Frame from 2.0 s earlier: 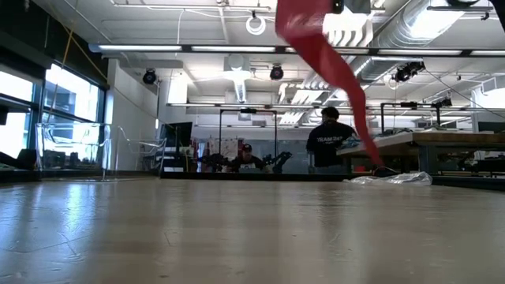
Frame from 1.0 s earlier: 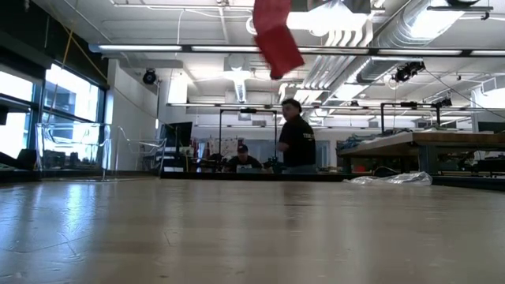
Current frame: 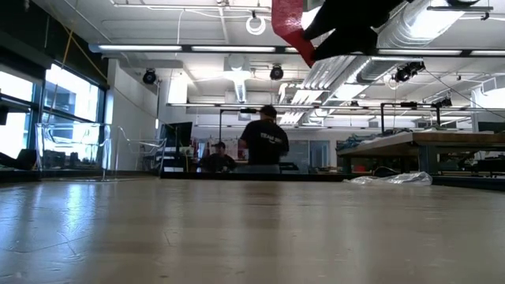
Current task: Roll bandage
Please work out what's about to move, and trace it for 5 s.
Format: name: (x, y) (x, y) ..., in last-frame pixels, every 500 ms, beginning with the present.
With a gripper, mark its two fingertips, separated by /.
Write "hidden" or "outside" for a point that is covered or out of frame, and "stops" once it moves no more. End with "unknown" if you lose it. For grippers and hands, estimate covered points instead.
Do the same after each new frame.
red bandage: (290, 24) (279, 25) (274, 24) (291, 17) (310, 40) (281, 46) (241, 46) (267, 21) (237, 21) (201, 18) (174, 13)
black robot gripper: (302, 35)/(312, 58) (280, 39)/(296, 55) (291, 32)/(295, 37) (309, 24)/(312, 28) (322, 86)/(324, 90) (319, 67)/(320, 80) (313, 23)/(311, 49) outside outside outside outside

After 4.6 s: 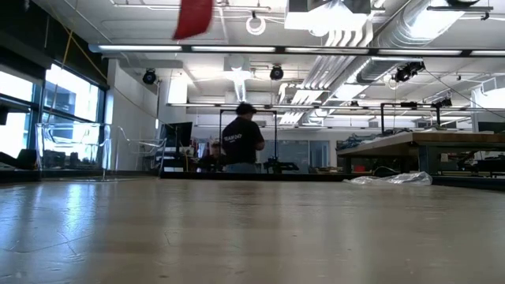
red bandage: (194, 17) (170, 11) (145, 5) (130, 2) hidden hidden hidden hidden hidden (175, 12) (269, 43)

